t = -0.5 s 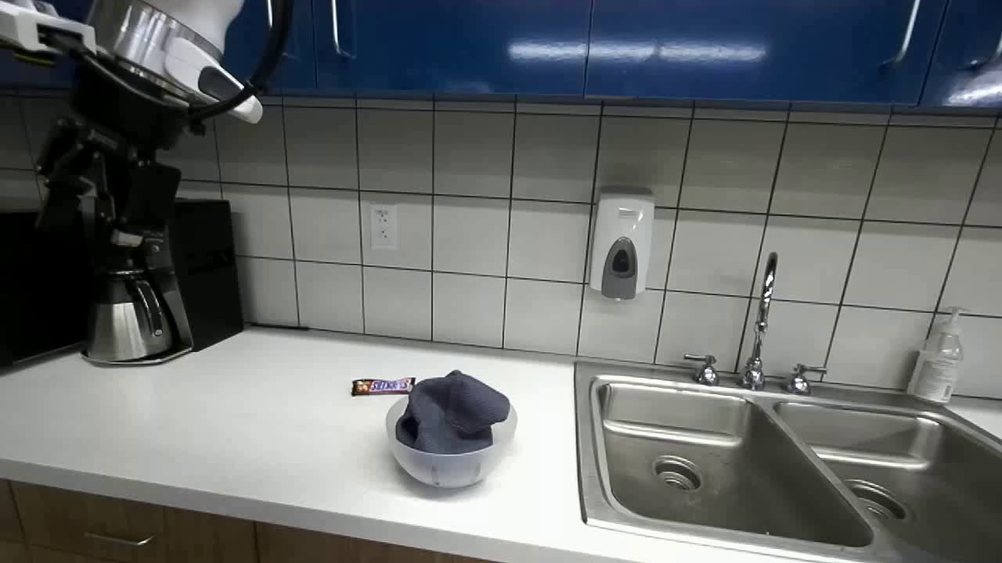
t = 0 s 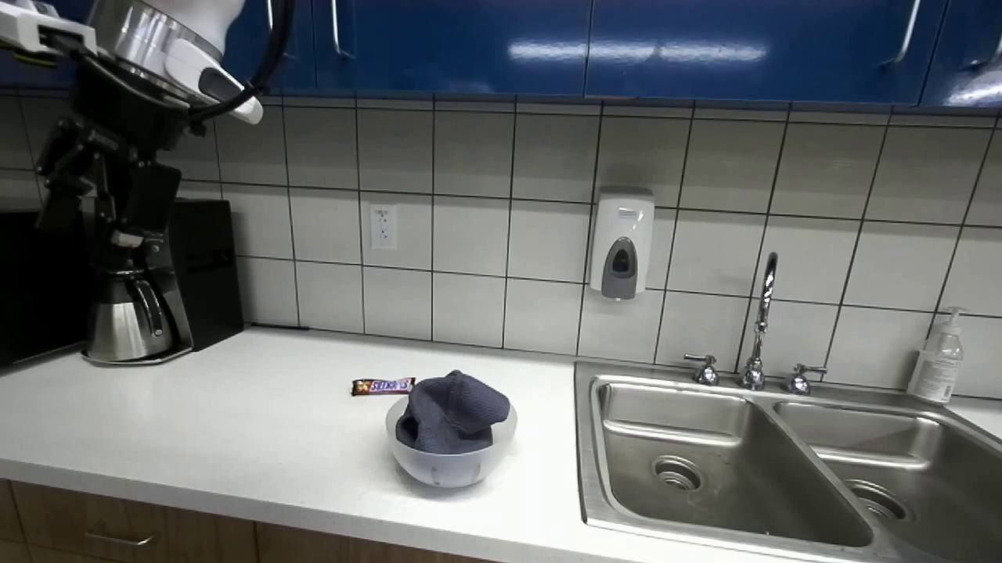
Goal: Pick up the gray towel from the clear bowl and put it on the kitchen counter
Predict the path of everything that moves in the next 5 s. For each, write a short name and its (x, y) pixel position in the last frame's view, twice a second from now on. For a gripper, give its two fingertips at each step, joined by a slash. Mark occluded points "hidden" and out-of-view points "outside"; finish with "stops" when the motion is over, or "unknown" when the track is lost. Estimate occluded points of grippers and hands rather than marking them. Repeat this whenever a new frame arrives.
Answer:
gripper: (114, 267)/(57, 233) (115, 267)/(58, 233) (203, 278)/(159, 244) (289, 298)/(250, 267) (347, 312)/(312, 282) (394, 335)/(361, 301) (426, 350)/(395, 316) (449, 377)/(419, 344) (464, 395)/(433, 363) (465, 408)/(435, 377) (468, 412)/(439, 383)

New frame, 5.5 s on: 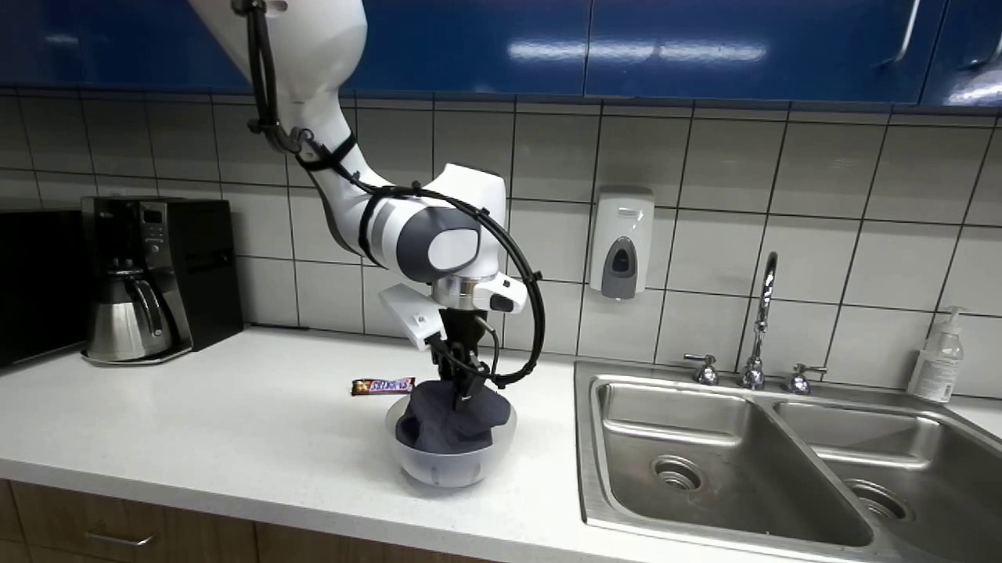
gray towel: (451, 425) (451, 424) (453, 401) (446, 350) (426, 299) (355, 288) (312, 308) (283, 344) (280, 384) (276, 418) (272, 425)
gripper: (461, 410)/(446, 394) (454, 401)/(453, 400) (455, 365)/(453, 363) (447, 298)/(445, 297) (424, 248)/(422, 247) (352, 231)/(350, 231) (300, 252)/(298, 251) (281, 295)/(279, 294) (278, 342)/(276, 342) (275, 381)/(273, 381) (292, 394)/(266, 382)

